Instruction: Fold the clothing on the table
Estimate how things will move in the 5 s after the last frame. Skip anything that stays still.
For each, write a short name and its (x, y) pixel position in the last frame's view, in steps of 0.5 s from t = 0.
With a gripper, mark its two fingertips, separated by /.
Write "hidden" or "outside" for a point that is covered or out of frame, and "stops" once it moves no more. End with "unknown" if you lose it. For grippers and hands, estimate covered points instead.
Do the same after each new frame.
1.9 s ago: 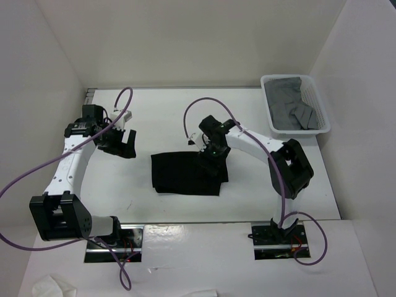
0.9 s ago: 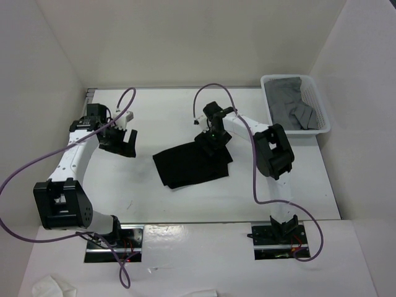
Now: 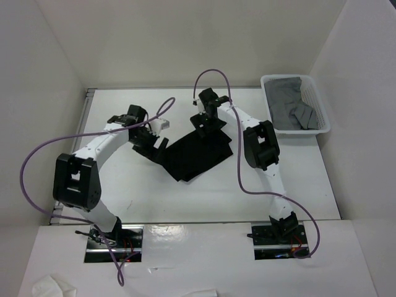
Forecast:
black folded garment: (197, 153) (197, 153) (197, 152) (197, 152) (197, 152) (197, 152) (197, 152) (197, 152) (196, 153) (192, 154) (189, 156)
robot's left gripper: (149, 155)/(163, 163) (161, 154)/(174, 163) (157, 160)/(171, 166) (151, 156)/(165, 158) (157, 158)/(164, 158) (160, 162)/(160, 162) stops
robot's right gripper: (202, 138)/(217, 130) (204, 137)/(219, 129) (233, 125)/(250, 121) (232, 129)/(248, 124) (231, 131)/(247, 127) (228, 130)/(244, 126) (218, 131)/(230, 128) (214, 135)/(220, 133) (217, 136)/(217, 136) (206, 131)/(206, 131) (190, 136)/(190, 136)

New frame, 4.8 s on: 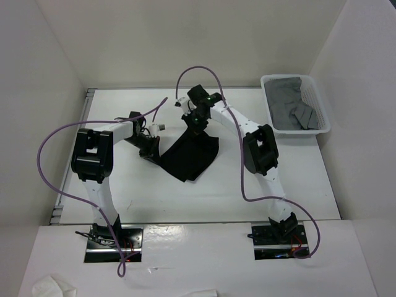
black folded garment: (190, 155) (186, 159) (183, 162) (182, 163) (171, 161) stops
robot's left gripper: (160, 165)/(160, 165) (160, 165)/(160, 165) (160, 165)/(160, 165) (160, 165)/(160, 165) (131, 137)/(142, 138) (138, 144)/(153, 149) (152, 150)/(167, 161) (156, 150)/(169, 163) (159, 153)/(170, 165) (149, 127)/(163, 140) (105, 133)/(127, 138)
robot's right gripper: (193, 136)/(193, 136) (182, 143)/(182, 143) (171, 158)/(171, 158) (163, 172)/(169, 157) (185, 142)/(195, 125) (251, 139)/(269, 129) (259, 138)/(278, 132) (261, 138)/(279, 133) (262, 139)/(280, 134) (262, 135)/(281, 131) (271, 146)/(293, 143)

